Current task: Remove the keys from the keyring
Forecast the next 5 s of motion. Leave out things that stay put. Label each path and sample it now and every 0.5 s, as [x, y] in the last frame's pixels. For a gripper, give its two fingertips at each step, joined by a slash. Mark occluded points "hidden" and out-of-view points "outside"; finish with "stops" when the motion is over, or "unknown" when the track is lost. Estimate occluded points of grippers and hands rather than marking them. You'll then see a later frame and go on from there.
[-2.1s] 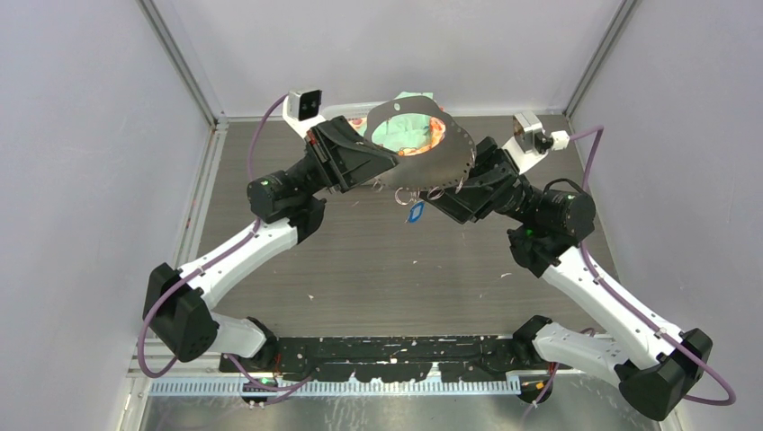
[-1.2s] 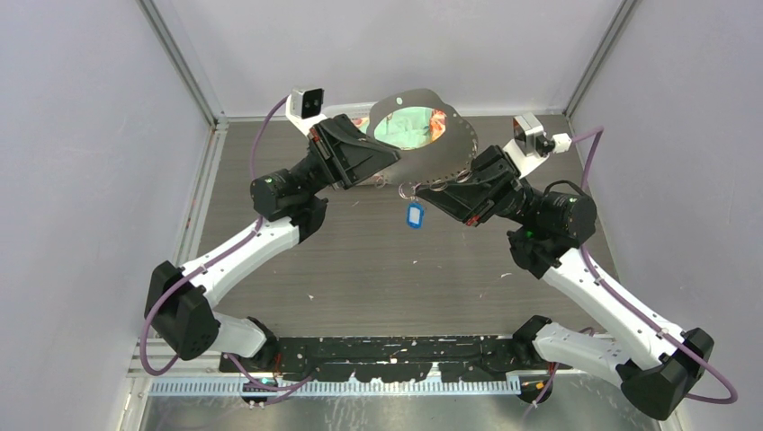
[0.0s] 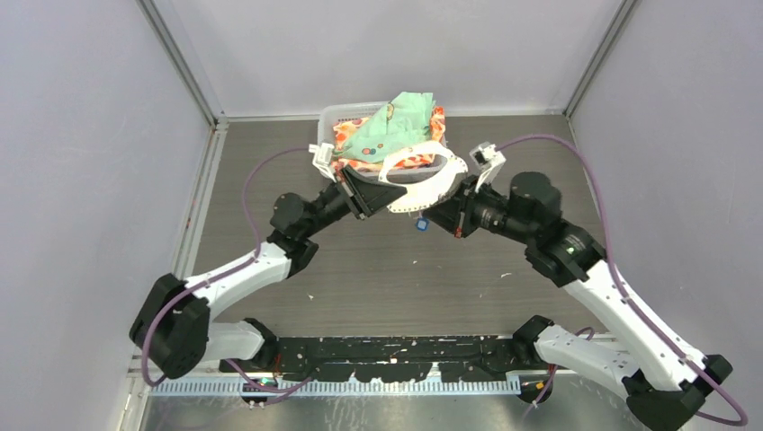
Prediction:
flat metal keyring plate with oval hole: [422, 177] [420, 237] [416, 239] [413, 243] [415, 243] [421, 243] [421, 243] [417, 244] [413, 249] stops
key with blue tag: [421, 224] [425, 271] [412, 268] [412, 268] [412, 268] [413, 269] [414, 268] [416, 270] [421, 278] [422, 284] [422, 286]
robot's left gripper: [406, 189]/[406, 189] [410, 246]/[410, 246] [395, 244]/[404, 240] [375, 255]/[391, 255] [392, 252]/[406, 259] [413, 257]/[419, 270] [415, 260]/[419, 272] [416, 267]/[418, 271] [418, 277]/[418, 278] stops
robot's right gripper: [424, 213]/[424, 213] [428, 262]/[428, 262] [420, 256]/[420, 256] [421, 257]/[429, 260] [423, 251]/[429, 254] [441, 258]/[448, 263] [440, 257]/[446, 262] [437, 255]/[444, 260] [426, 252]/[434, 257] [421, 266]/[428, 269] [415, 276]/[422, 278]

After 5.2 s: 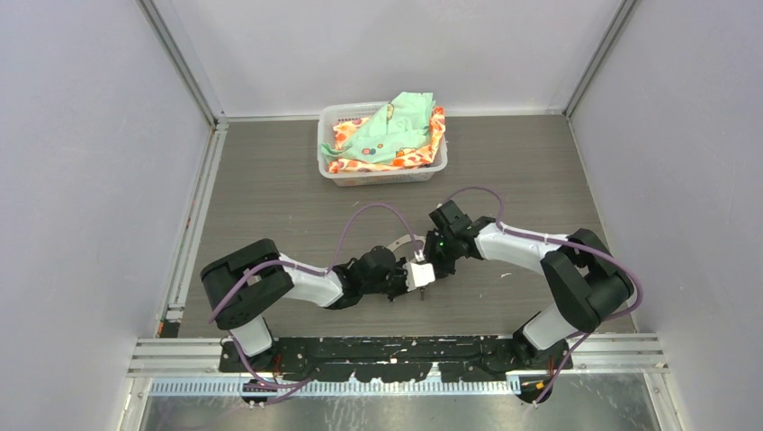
key with blue tag: [422, 286] [416, 286] [415, 286] hidden [417, 266] [419, 260] [416, 255] [413, 252] [410, 253] [406, 253] [401, 254]
robot's left gripper: [418, 282]/[418, 283] [415, 281]/[415, 282] [416, 276]/[416, 277] [412, 270]/[412, 271] [411, 265]/[412, 268] [400, 272]/[402, 276] [411, 264]/[417, 274] [403, 254]/[414, 266] [401, 250]/[413, 264] [404, 246]/[416, 259] [406, 245]/[410, 249]
robot's right gripper: [417, 277]/[422, 278] [421, 272]/[421, 272] [424, 265]/[424, 265] [423, 261]/[423, 261] [425, 256]/[425, 256] [428, 248]/[428, 248] [426, 241]/[426, 241] [422, 235]/[422, 235] [417, 237]/[417, 237] [412, 241]/[412, 241] [411, 240]/[411, 240]

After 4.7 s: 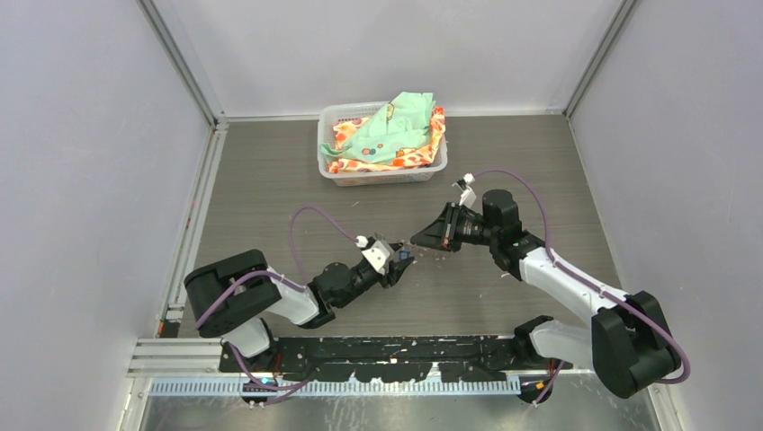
flat metal keyring plate with oval hole: [404, 245] [404, 246] [409, 252] [418, 259] [431, 262] [440, 263] [443, 262] [438, 256] stops
key with blue tag: [403, 255] [400, 253] hidden hidden hidden [423, 282] [429, 282] [426, 267] [425, 258] [421, 256] [419, 254]
robot's left gripper: [404, 244]/[414, 255] [406, 245]/[406, 246] [404, 255]/[404, 255] [415, 274]/[416, 275] [416, 282]/[416, 283] [429, 276]/[430, 277] [435, 275]/[436, 276] [431, 260]/[432, 260] [434, 253]/[435, 252] [428, 253]/[429, 252] [426, 247]/[426, 247]
robot's right gripper: [412, 241]/[412, 241] [413, 242]/[413, 242] [415, 253]/[415, 253] [419, 256]/[423, 257] [429, 253]/[440, 256] [435, 274]/[443, 275] [450, 260]/[456, 261] [447, 256]/[453, 255] [435, 255]/[441, 252] [441, 246]/[450, 241] [430, 250]/[439, 242]

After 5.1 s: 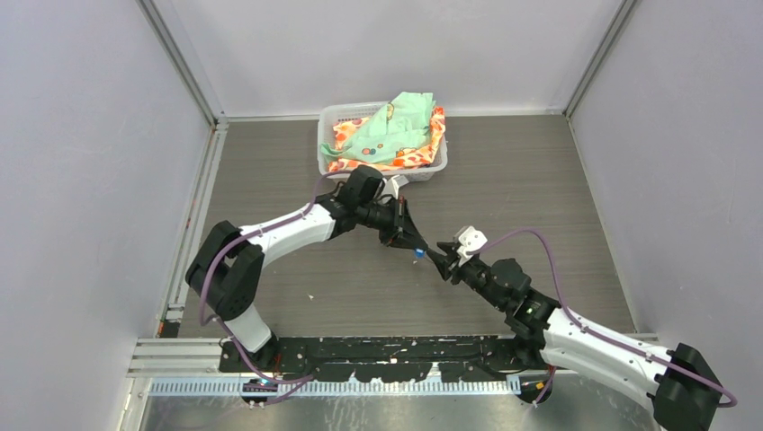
flat metal keyring plate with oval hole: [433, 255] [430, 252] [428, 250] [425, 251] [421, 263] [421, 264] [422, 265] [425, 273] [417, 280] [434, 279] [434, 275]
key with blue tag: [418, 254] [417, 252] [417, 250] [411, 253] [405, 263] [408, 264] [409, 267] [405, 279] [390, 294] [407, 291] [411, 288]
robot's left gripper: [426, 248]/[426, 247] [425, 248]/[426, 247] [425, 246]/[426, 245] [416, 247]/[417, 246] [411, 258]/[412, 258] [413, 260]/[414, 259] [415, 263]/[416, 263] [410, 275]/[411, 275] [394, 290]/[395, 290] [411, 285]/[412, 285] [415, 282]/[416, 282]
robot's right gripper: [428, 251]/[436, 243] [423, 246]/[431, 239] [424, 239]/[425, 238] [427, 241]/[427, 241] [423, 252]/[423, 252] [423, 251]/[423, 251] [425, 254]/[425, 253] [439, 247]/[446, 243] [426, 248]/[438, 251] [417, 259]/[426, 267] [428, 265]/[434, 275]

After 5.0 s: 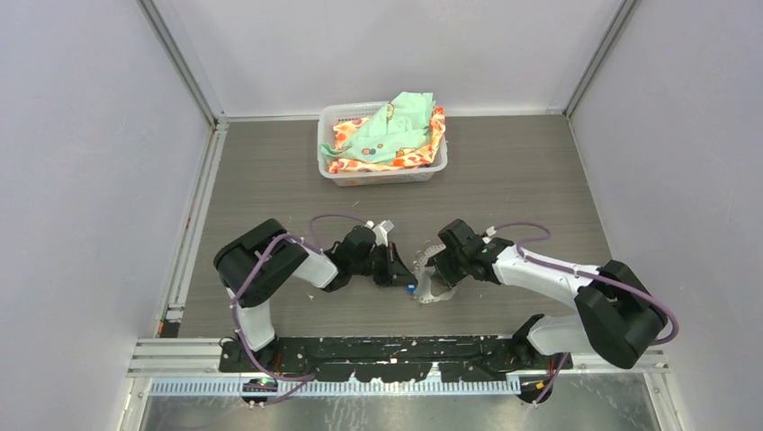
flat metal keyring plate with oval hole: [434, 275] [436, 273] [437, 273] [439, 271] [438, 256] [438, 252] [435, 252] [435, 248] [452, 247] [461, 246] [461, 246]
key with blue tag: [411, 288] [413, 288] [412, 287] [408, 285] [400, 281] [389, 281] [381, 281] stops
robot's left gripper: [415, 282]/[416, 282] [417, 281]/[417, 281] [418, 280]/[418, 280] [412, 275]/[413, 275] [400, 273]/[401, 273] [391, 278]/[392, 278] [383, 272]/[383, 272] [352, 264]/[373, 265] [337, 260]/[365, 259] [341, 241]/[373, 242] [334, 212]/[369, 211]
robot's right gripper: [428, 266]/[434, 276] [421, 259]/[425, 268] [420, 266]/[420, 266] [424, 263]/[424, 263] [430, 247]/[430, 247] [432, 248]/[432, 248] [428, 248]/[428, 248] [434, 241]/[434, 241] [461, 244]/[469, 250] [464, 214]/[490, 233] [476, 180]/[504, 200]

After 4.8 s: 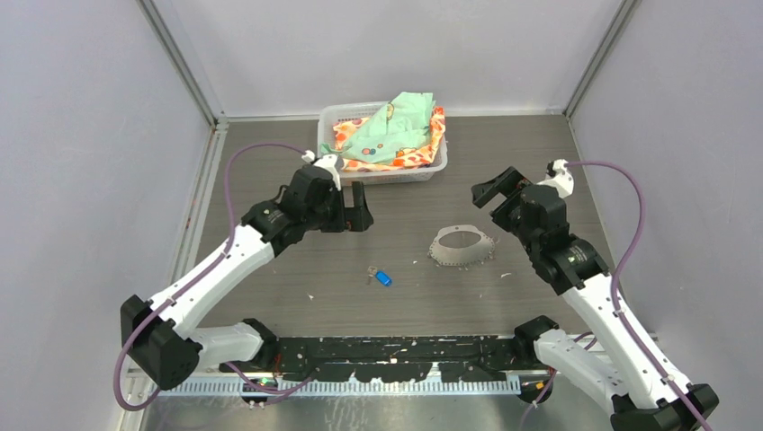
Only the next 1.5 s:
robot's left gripper: [338, 220]/[372, 220] [329, 210]/[365, 209] [324, 208]/[361, 208] [323, 208]/[360, 209]
robot's right gripper: [476, 188]/[502, 208] [473, 175]/[502, 194] [470, 173]/[498, 192] [468, 172]/[496, 190]

